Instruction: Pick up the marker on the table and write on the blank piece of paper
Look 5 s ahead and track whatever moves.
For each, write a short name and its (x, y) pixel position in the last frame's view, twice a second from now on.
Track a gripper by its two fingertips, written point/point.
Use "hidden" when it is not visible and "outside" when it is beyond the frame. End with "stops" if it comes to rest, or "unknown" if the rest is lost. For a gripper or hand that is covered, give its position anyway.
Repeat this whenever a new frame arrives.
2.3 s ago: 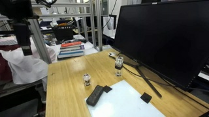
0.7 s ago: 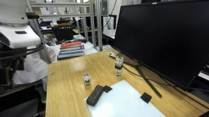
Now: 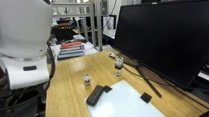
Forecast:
gripper: (13, 110)/(33, 88) (13, 111)/(34, 89) outside/(46, 108) outside outside outside outside outside outside outside outside

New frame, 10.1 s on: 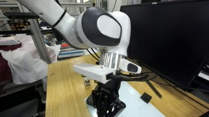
white marker: hidden hidden (101, 102) (104, 101) (108, 98) (108, 98) (114, 99) (120, 98) (124, 98) (124, 99) (123, 101)
gripper: outside outside (105, 114)/(101, 111) (109, 108)/(104, 107) (113, 105)/(109, 104) (110, 108)/(106, 107) (116, 107)/(111, 106) (124, 110)/(120, 109) (127, 107)/(123, 106) stops

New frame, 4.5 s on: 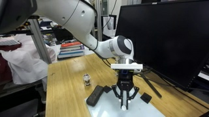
white marker: (124, 99) (123, 101) (120, 105) (116, 109) (117, 107) (116, 104) (113, 103) (112, 102) (110, 102) (114, 103) (117, 106)
gripper: (127, 108)/(123, 108) (127, 108)/(123, 108) (122, 113)/(118, 113) outside (119, 115)/(115, 114) (117, 113)/(113, 113) (115, 111)/(111, 110) (113, 111)/(109, 110) (112, 111)/(108, 110) (116, 112)/(112, 110) (118, 115)/(114, 114)

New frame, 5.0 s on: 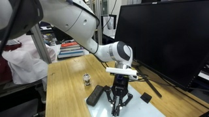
white marker: (117, 106) (117, 106) (117, 107) (117, 106) (117, 107) (116, 109) (116, 112) (115, 115) (118, 116) (120, 115) (116, 113)
gripper: (118, 115)/(114, 114) (118, 115)/(115, 114) (118, 116)/(114, 114) (119, 115)/(115, 114) (118, 116)/(114, 115) (119, 116)/(115, 115) outside/(113, 116) outside outside outside outside

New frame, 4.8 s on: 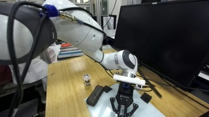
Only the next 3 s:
white marker: (121, 113) (109, 113) (96, 112) (86, 112) (84, 115) (86, 116) (87, 116)
gripper: outside outside outside/(94, 116) outside outside outside unknown

